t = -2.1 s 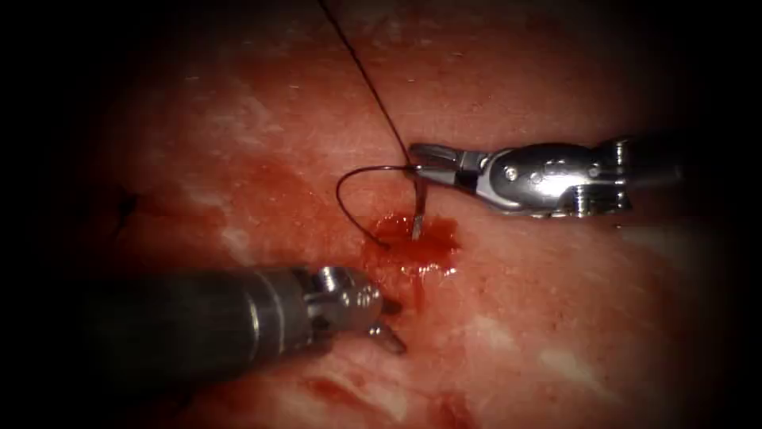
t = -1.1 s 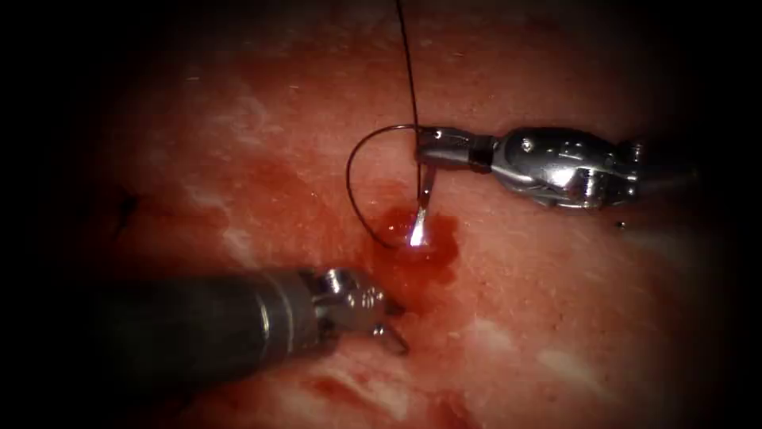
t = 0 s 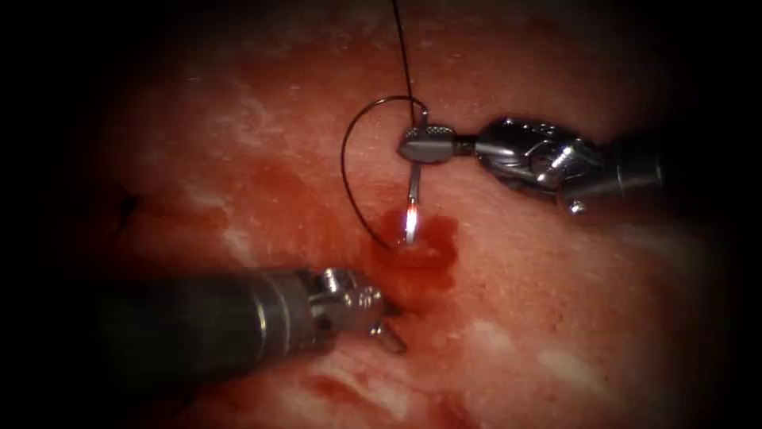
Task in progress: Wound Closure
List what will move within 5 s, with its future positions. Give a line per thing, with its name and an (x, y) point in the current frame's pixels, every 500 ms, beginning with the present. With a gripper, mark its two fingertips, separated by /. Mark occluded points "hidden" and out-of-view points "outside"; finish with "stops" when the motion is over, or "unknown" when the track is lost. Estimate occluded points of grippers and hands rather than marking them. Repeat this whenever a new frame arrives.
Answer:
curved suture needle: (416, 178) (417, 172) (416, 192) (412, 227) (408, 262) (413, 248) (417, 236) (418, 245) (421, 280) (403, 262) (370, 145)
black suture thread: (385, 129) (392, 124) (390, 127) (381, 135) (371, 143) (377, 135) (382, 129) (386, 133) (396, 147) (403, 145) (408, 131)
left gripper: (401, 310)/(405, 350) (401, 310)/(405, 350) (400, 310)/(404, 350) (398, 311)/(402, 349) (396, 311)/(400, 348) (397, 289)/(400, 343) (405, 270)/(407, 336) (435, 275)/(438, 328) (443, 312)/(444, 337) (432, 289)/(430, 317) (400, 198)/(400, 232)
right gripper: (405, 136)/(399, 148) (407, 132)/(402, 143) (404, 154)/(401, 163) (399, 193)/(396, 201) (394, 231)/(391, 240) (428, 194)/(426, 212) (456, 164)/(455, 192) (456, 162)/(455, 204) (454, 168)/(454, 205) (457, 187)/(457, 211) (454, 202)/(454, 247)

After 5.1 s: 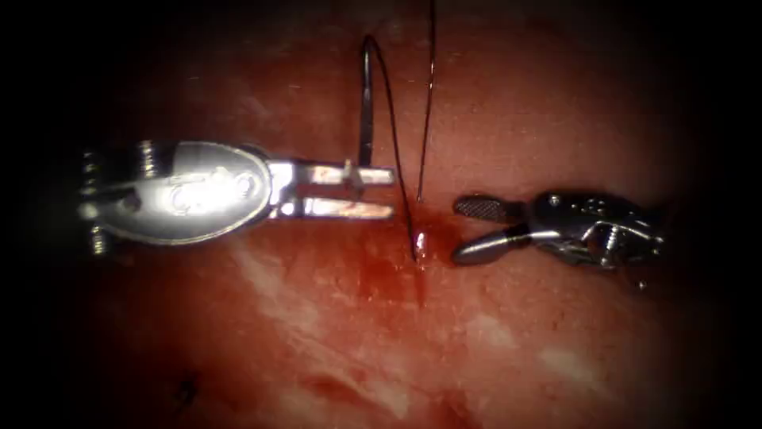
curved suture needle: (363, 117) (326, 119) (323, 125) (319, 133) (250, 143) (221, 131) (194, 110) (182, 107) (179, 117) (163, 119) (163, 117)
black suture thread: (408, 127) (394, 126) (392, 127) (388, 131) (367, 185) (371, 162) (381, 130) (381, 147) (375, 197) (387, 145) (392, 137)
left gripper: (393, 176)/(393, 212) (355, 180)/(355, 218) (352, 184)/(352, 223) (335, 191)/(335, 231) (245, 207)/(245, 244) (199, 186)/(200, 221) (157, 154)/(160, 187) (141, 148)/(144, 179) (142, 157)/(144, 187) (125, 156)/(129, 185) (125, 154)/(129, 182)
right gripper: (454, 205)/(454, 256) (414, 225)/(410, 278) (388, 249)/(386, 281) (385, 254)/(383, 265) (370, 337)/(368, 349) (375, 319)/(372, 337) (385, 286)/(382, 310) (385, 329)/(383, 348) (379, 423)/(377, 427) (418, 310)/(412, 379) (411, 317)/(405, 360)

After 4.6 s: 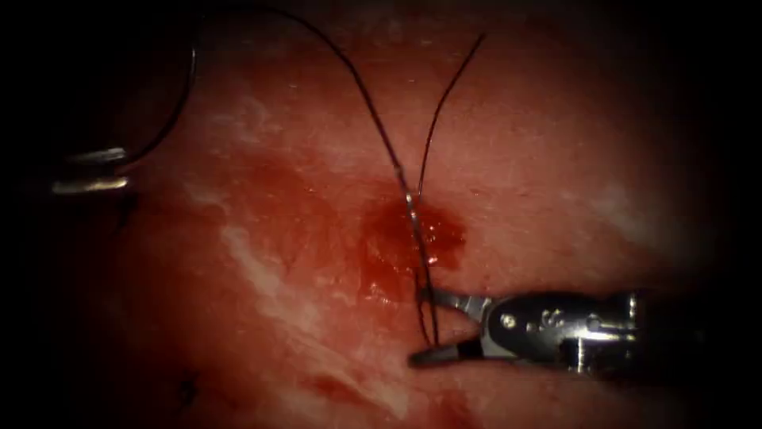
curved suture needle: (163, 118) (163, 117) (161, 116) (160, 114) (161, 114) (158, 120) (156, 127) (159, 133) (160, 136) (166, 140) hidden
black suture thread: (383, 143) (396, 135) (405, 129) (407, 127) (432, 137) (440, 139) (446, 141) (449, 139) (455, 137) (413, 125) (381, 157)
left gripper: (124, 154)/(127, 182) (126, 154)/(129, 182) (124, 152)/(128, 180) (123, 149)/(126, 177) (125, 151)/(127, 177) (123, 157)/(126, 183) (122, 162)/(125, 189) (124, 168)/(128, 195) (127, 172)/(131, 198) (133, 176)/(137, 203) (133, 183)/(136, 228)
right gripper: (418, 293)/(408, 360) (409, 325)/(404, 361) (418, 338)/(415, 363) (424, 281)/(413, 343) (423, 312)/(419, 331) (464, 233)/(454, 258) (505, 142)/(485, 179) (431, 142)/(423, 157) (413, 162)/(410, 172) (420, 149)/(413, 178) (426, 166)/(416, 214)

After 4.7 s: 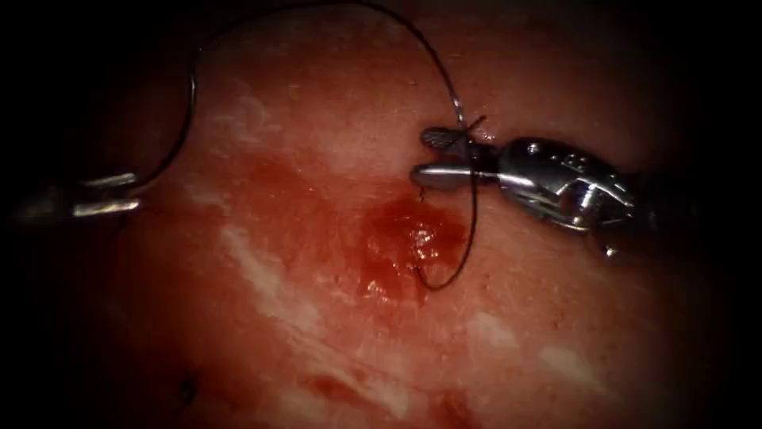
black suture thread: (391, 119) (376, 177) (362, 234) (348, 280) (345, 279) (345, 275) (343, 266) stops
left gripper: (136, 178)/(139, 205) (132, 186)/(134, 240) (129, 194)/(129, 275) (129, 204)/(130, 307) (153, 270)/(154, 363) (232, 331)/(222, 419) (254, 342)/(240, 415) (236, 336)/(225, 395) (198, 311)/(192, 360) (214, 317)/(198, 399) (268, 338)/(263, 360)
right gripper: (421, 137)/(412, 175) (428, 180)/(419, 233) (434, 224)/(426, 292) (429, 282)/(424, 367) (412, 318)/(414, 400) (436, 311)/(436, 390) (444, 314)/(443, 392) (447, 318)/(446, 395) (448, 319)/(446, 396) (445, 321)/(445, 397) (442, 323)/(442, 399)

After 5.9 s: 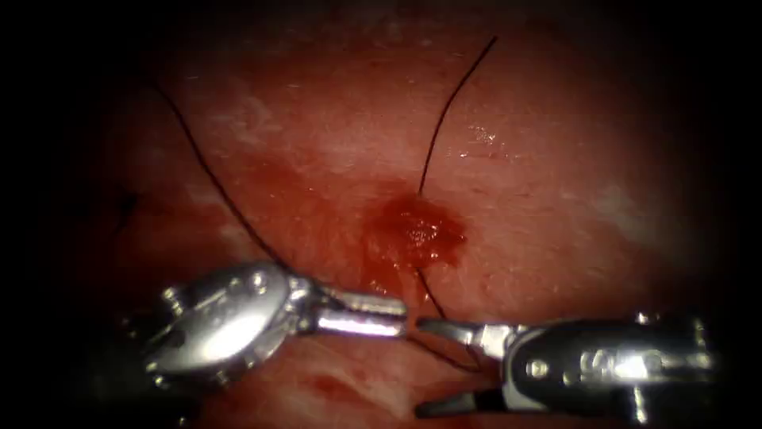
curved suture needle: (121, 54) (122, 60) (131, 77) (144, 97) (148, 96) (148, 98) (148, 98) (147, 105) (146, 142) (158, 160) (192, 165)
black suture thread: (351, 220) (356, 223) (365, 219) (377, 212) (383, 213) (383, 215) (383, 220) (382, 222) (380, 229) (390, 235) (418, 238)
left gripper: (406, 310)/(402, 329) (416, 319)/(413, 339) (381, 297)/(379, 348) (301, 241)/(303, 326) (199, 157)/(214, 204) (243, 150)/(251, 187) (268, 142)/(274, 193) (264, 147)/(269, 192) (268, 163)/(271, 185) (287, 173)/(287, 187) (335, 181)/(335, 195)
right gripper: (418, 324)/(417, 410) (412, 342)/(409, 376) (442, 340)/(439, 354) (488, 330)/(485, 344) (498, 334)/(496, 348) (495, 341)/(492, 356) (491, 345)/(489, 360) (490, 342)/(487, 366) (494, 321)/(486, 386) (560, 292)/(557, 370) (490, 278)/(489, 317)

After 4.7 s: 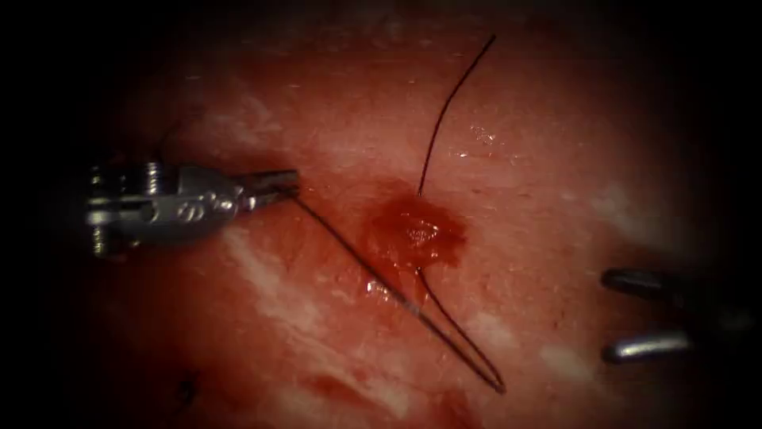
curved suture needle: (167, 162) (208, 167) (222, 179) (234, 187) (238, 179) (241, 172) (253, 165) (268, 161) (266, 178) (270, 191) (276, 181)
black suture thread: (398, 238) (431, 238) (444, 234) (454, 230) (448, 224) (443, 218) (442, 218) (446, 221) (451, 221) (452, 219) (458, 201)
left gripper: (298, 176)/(298, 191) (360, 184)/(360, 198) (383, 214)/(383, 226) (400, 234)/(400, 245) (388, 212)/(389, 227) (376, 191)/(378, 209) (380, 184)/(382, 201) (394, 188)/(395, 202) (395, 225)/(397, 236) (401, 251)/(403, 262) (420, 225)/(424, 237)
right gripper: (602, 279)/(604, 354) (414, 278)/(412, 292) (383, 242)/(380, 256) (359, 213)/(354, 231) (366, 214)/(355, 254) (373, 214)/(356, 278) (371, 209)/(356, 283) (365, 199)/(359, 273) (393, 185)/(377, 242) (409, 174)/(389, 216) (432, 157)/(405, 187)

